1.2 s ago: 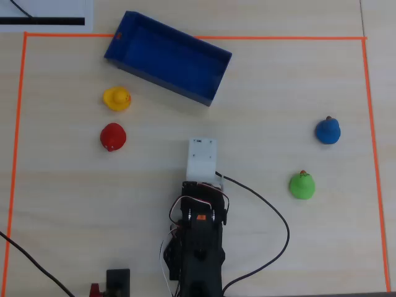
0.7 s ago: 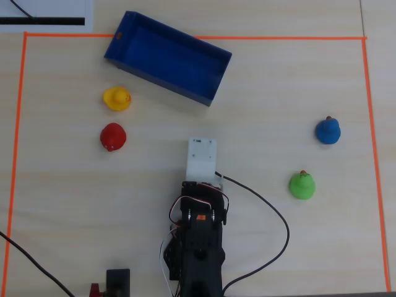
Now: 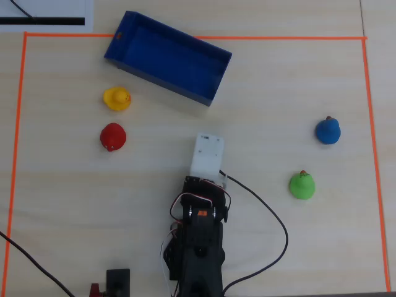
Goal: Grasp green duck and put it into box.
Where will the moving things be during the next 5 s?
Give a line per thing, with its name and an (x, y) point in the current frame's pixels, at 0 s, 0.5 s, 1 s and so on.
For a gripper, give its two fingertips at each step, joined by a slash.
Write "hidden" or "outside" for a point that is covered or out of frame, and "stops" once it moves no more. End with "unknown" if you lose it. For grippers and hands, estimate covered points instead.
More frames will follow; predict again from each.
green rubber duck: (303, 186) (303, 186) (303, 186) (303, 186) (303, 186) (303, 186) (303, 186) (305, 186) (274, 154) (234, 113) (194, 72)
gripper: (203, 180)/(203, 180) (283, 146)/(283, 146) (332, 186)/(332, 186) (321, 200)/(310, 164) (313, 198)/(299, 161) (312, 197)/(299, 160) (308, 199)/(293, 164) (306, 199)/(298, 179) (308, 191)/(306, 186) (234, 130)/(232, 126) (181, 75)/(178, 72)

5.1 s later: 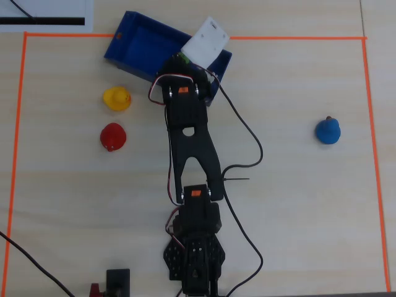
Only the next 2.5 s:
green rubber duck: (186, 64) hidden (186, 52) stops
gripper: (180, 66)/(177, 63) (197, 63)/(180, 46) (207, 89)/(207, 88) (203, 152)/(203, 152) (198, 184)/(198, 184) (199, 184)/(197, 183)

